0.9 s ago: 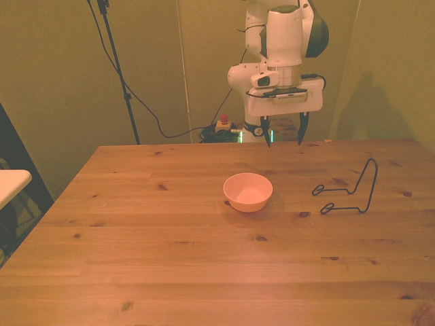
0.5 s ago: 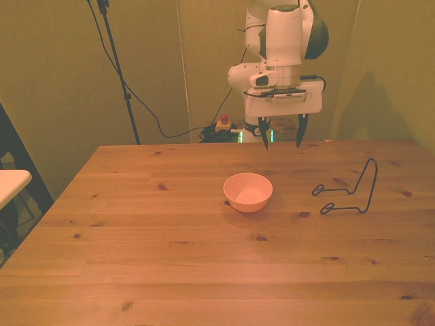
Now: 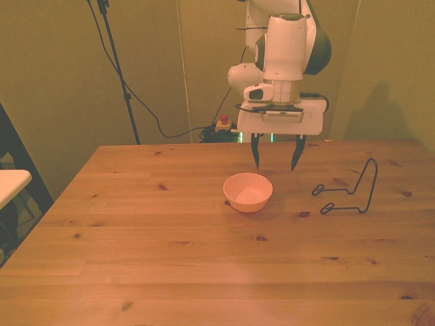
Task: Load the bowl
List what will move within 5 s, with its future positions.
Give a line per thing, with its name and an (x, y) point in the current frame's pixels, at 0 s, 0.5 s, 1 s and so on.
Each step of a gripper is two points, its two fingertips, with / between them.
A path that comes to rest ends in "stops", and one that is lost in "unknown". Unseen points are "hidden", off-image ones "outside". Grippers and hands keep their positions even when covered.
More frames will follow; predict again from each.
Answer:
pink bowl: (248, 192) (248, 192) (248, 192) (247, 192) (246, 192) (277, 175) (322, 161) (343, 162) (351, 169) (352, 175) (350, 180)
robot gripper: (258, 170)/(292, 171) (259, 194)/(293, 198) (258, 199)/(282, 203) (258, 201)/(272, 205) (262, 196)/(269, 201) (294, 170)/(302, 176) (336, 149)/(346, 153) (355, 149)/(366, 151) (362, 153)/(373, 154) (362, 160)/(374, 160) (360, 165)/(371, 166)

